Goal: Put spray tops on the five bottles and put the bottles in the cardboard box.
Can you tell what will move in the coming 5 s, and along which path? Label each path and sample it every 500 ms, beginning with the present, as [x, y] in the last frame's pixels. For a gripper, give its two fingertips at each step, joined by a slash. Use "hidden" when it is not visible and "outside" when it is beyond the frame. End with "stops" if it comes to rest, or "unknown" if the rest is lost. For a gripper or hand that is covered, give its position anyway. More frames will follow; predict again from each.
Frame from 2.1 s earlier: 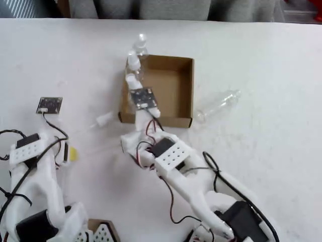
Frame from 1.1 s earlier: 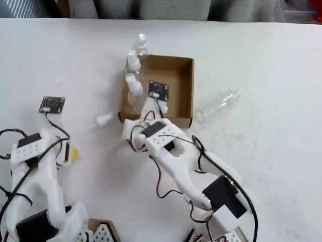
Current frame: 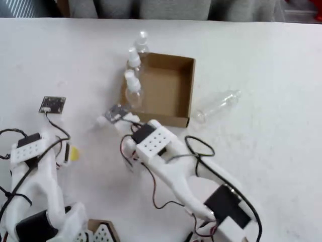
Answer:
clear plastic bottle: [60, 156] [60, 156] [60, 156] [60, 156] [60, 156] [60, 156] [68, 144] [102, 117] [139, 109] [151, 122] [163, 136]
white spray top with tube: hidden hidden hidden hidden hidden hidden hidden hidden [258, 84] [238, 82] [218, 81]
left gripper: [52, 154]/[77, 154] [52, 154]/[77, 154] [52, 154]/[76, 154] [52, 154]/[76, 154] [52, 154]/[76, 154] [53, 154]/[76, 154] [58, 134]/[86, 135] [86, 96]/[121, 98] [124, 88]/[158, 93] [141, 103]/[171, 112] [159, 119]/[184, 131]
right gripper: [137, 158]/[149, 146] [168, 160]/[182, 151] [182, 159]/[198, 153] [193, 158]/[210, 154] [203, 157]/[221, 155] [208, 156]/[216, 155] [220, 132]/[230, 132] [245, 92]/[261, 94] [254, 63]/[276, 68] [234, 61]/[255, 66] [214, 60]/[234, 64]

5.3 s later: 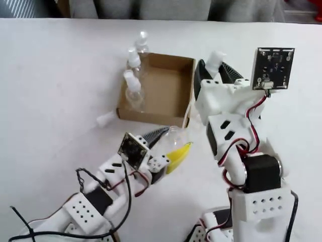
clear plastic bottle: [170, 144] [170, 145] [169, 146] [169, 146] [169, 146] [169, 146] [169, 146] [169, 146] [168, 144] [166, 142] [164, 134]
white spray top with tube: [206, 80] [208, 75] [208, 80] [198, 95] [195, 107] [184, 124] [178, 131] [176, 133] [175, 129] [172, 126] [167, 117]
left gripper: [169, 128]/[192, 143] [171, 129]/[192, 144] [170, 131]/[191, 146] [170, 131]/[191, 146] [170, 131]/[191, 146] [170, 131]/[191, 146] [170, 131]/[190, 146] [170, 131]/[190, 146] [168, 127]/[189, 144] [166, 124]/[187, 141] [160, 115]/[185, 128]
right gripper: [201, 59]/[221, 63] [205, 54]/[225, 57] [204, 60]/[225, 63] [193, 76]/[214, 78] [191, 92]/[211, 93] [178, 112]/[198, 112] [171, 125]/[190, 122] [168, 132]/[186, 126] [179, 125]/[199, 120] [188, 119]/[210, 116] [193, 119]/[214, 118]

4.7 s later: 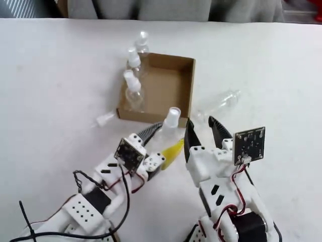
clear plastic bottle: [165, 141] [165, 125] [180, 118] [202, 122] [225, 125] [231, 131] [226, 138] stops
white spray top with tube: [170, 125] [168, 107] [185, 101] [211, 107] [238, 113] [243, 120] [235, 129] [230, 131] [232, 127] [234, 126] [234, 125]
left gripper: [163, 123]/[185, 138] [161, 106]/[188, 117] [178, 99]/[204, 110] [206, 103]/[228, 116] [234, 106]/[252, 123] [240, 112]/[258, 134] [233, 120]/[253, 148] [231, 121]/[251, 151] [234, 117]/[257, 146] [240, 119]/[261, 149] [241, 117]/[262, 148]
right gripper: [189, 118]/[210, 116] [203, 118]/[224, 118] [233, 127]/[251, 130] [268, 142]/[280, 148] [303, 157]/[309, 167] [317, 162]/[321, 174] [318, 162]/[321, 173] [317, 162]/[321, 174] [315, 163]/[320, 175] [311, 160]/[318, 172] [311, 160]/[318, 172]

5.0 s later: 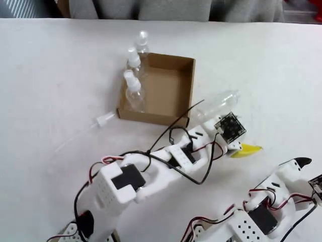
clear plastic bottle: [226, 138] [227, 138] [228, 137] [228, 137] [228, 137] [229, 137] [230, 135] stops
white spray top with tube: [234, 125] [236, 124] [237, 122] [237, 122] [237, 121] [238, 119] [239, 118] stops
left gripper: [241, 117]/[262, 148] [243, 113]/[266, 144] [246, 108]/[270, 141] [246, 106]/[270, 139] [245, 104]/[269, 135] [245, 94]/[270, 126] [246, 88]/[272, 119] [246, 85]/[272, 116] [243, 78]/[272, 108] [214, 66]/[246, 96] [145, 72]/[178, 104]
right gripper: [311, 160]/[318, 172] [303, 155]/[311, 168] [295, 150]/[304, 163] [287, 143]/[298, 156] [277, 136]/[291, 147] [262, 140]/[279, 147] [251, 144]/[269, 150] [241, 144]/[259, 148] [237, 145]/[256, 149] [237, 146]/[256, 149] [235, 136]/[254, 141]

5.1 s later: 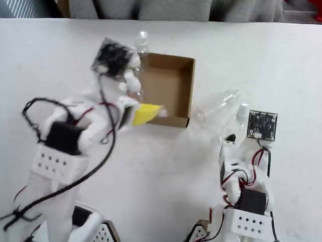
clear plastic bottle: [232, 134] [232, 134] [232, 134] [232, 134] [232, 134] [232, 134] [232, 134] [232, 134] [230, 131] [232, 125] [247, 127]
white spray top with tube: [240, 117] [240, 117] [240, 117] [240, 117] [240, 117] [240, 117] [240, 117] [240, 117] [235, 112] [233, 102] [251, 105]
left gripper: [130, 74]/[163, 107] [71, 122]/[108, 136] [72, 133]/[110, 143] [75, 130]/[112, 141] [80, 129]/[117, 143] stops
right gripper: [234, 134]/[254, 139] [227, 137]/[248, 140] [216, 145]/[239, 145] [223, 140]/[252, 140] [228, 139]/[258, 141] [227, 137]/[261, 138] [224, 132]/[260, 132] [221, 126]/[256, 125] [218, 122]/[249, 120] [221, 120]/[246, 119] [235, 122]/[259, 125]

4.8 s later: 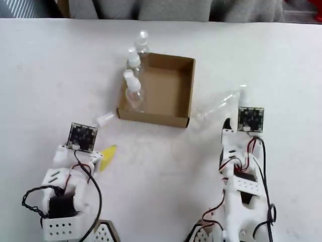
clear plastic bottle: [240, 124] [259, 133] [271, 146] [277, 159] [276, 165] [271, 168] [266, 169] [268, 169] [270, 168] stops
white spray top with tube: [242, 101] [263, 112] hidden hidden hidden hidden [260, 147] [257, 150] [259, 149] stops
right gripper: [228, 118]/[252, 120] [246, 128]/[269, 133] [259, 143]/[282, 147] [265, 156]/[287, 158] [265, 162]/[287, 162] [260, 165]/[282, 163] [254, 169]/[277, 164] [256, 171]/[278, 162] [261, 172]/[280, 161] [263, 169]/[283, 159] [262, 168]/[282, 159]

